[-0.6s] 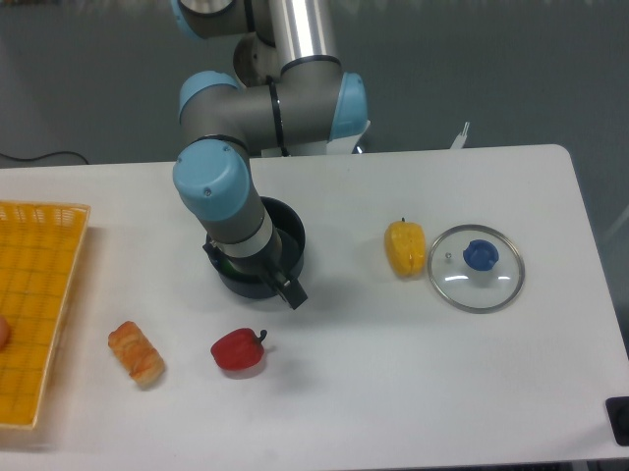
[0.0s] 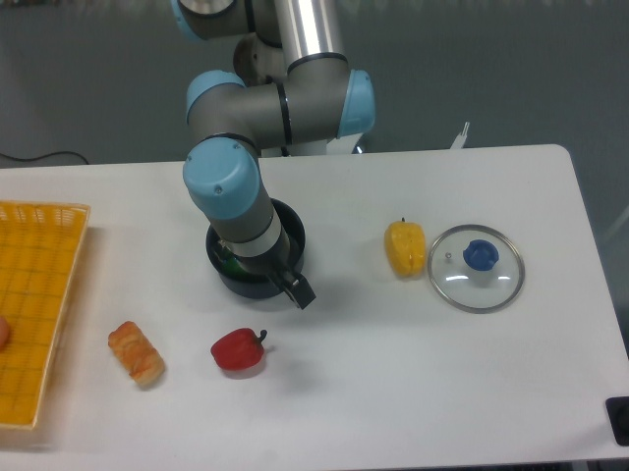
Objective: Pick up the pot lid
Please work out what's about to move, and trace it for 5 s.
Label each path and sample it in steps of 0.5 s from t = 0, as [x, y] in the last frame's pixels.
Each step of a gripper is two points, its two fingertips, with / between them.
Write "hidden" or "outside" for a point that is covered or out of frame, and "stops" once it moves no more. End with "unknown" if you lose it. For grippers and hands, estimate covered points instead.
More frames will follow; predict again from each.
gripper: [301, 302]/[265, 266] [322, 301]/[282, 268] [385, 296]/[348, 259] [445, 280]/[402, 247] [477, 268]/[435, 235] [497, 261]/[454, 230] [519, 268]/[475, 238] [515, 273]/[471, 243] [509, 277]/[467, 248] [505, 275]/[464, 246] [501, 274]/[460, 245]

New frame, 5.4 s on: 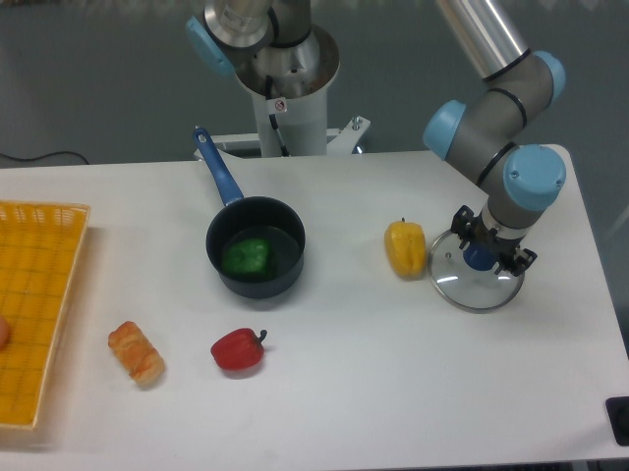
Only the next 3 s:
glass pot lid with blue knob: [476, 268] [475, 272] [475, 276] [455, 292] [422, 301] [400, 303] [394, 301]
gripper: [497, 269]/[465, 246] [495, 267]/[470, 249] [495, 269]/[472, 252] [472, 286]/[448, 267] [437, 295]/[414, 275] [411, 299]/[387, 279] [408, 298]/[384, 278]

